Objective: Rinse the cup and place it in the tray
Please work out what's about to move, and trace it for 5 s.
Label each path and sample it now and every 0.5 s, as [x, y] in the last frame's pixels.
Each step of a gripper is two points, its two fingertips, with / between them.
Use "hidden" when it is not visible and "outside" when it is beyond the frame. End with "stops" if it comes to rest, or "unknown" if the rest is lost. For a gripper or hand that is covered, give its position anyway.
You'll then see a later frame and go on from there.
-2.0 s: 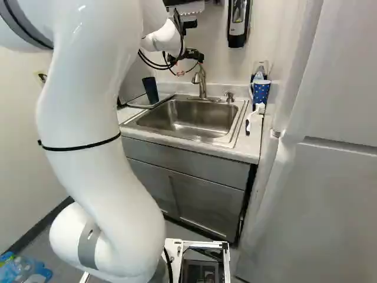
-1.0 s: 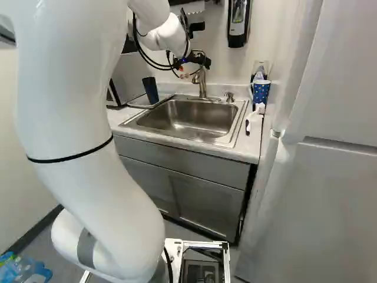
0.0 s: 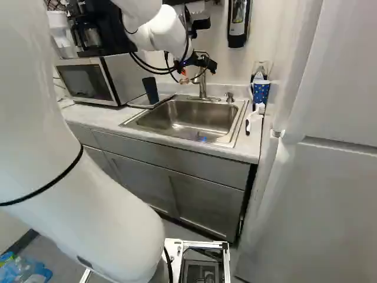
robot gripper: [185, 75]/[213, 74] [183, 85]/[212, 86] [183, 91]/[211, 92] [182, 96]/[211, 96] stops

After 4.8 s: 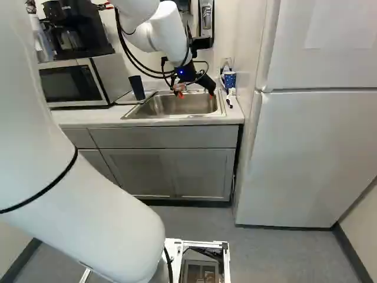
robot gripper: [181, 98]/[211, 98] [181, 98]/[211, 98] [181, 98]/[211, 98] [181, 98]/[211, 98] [181, 99]/[210, 100] [181, 99]/[210, 101] [179, 103]/[208, 104] [176, 108]/[205, 108] [172, 114]/[201, 114] [168, 121]/[196, 121] [165, 127]/[193, 127]

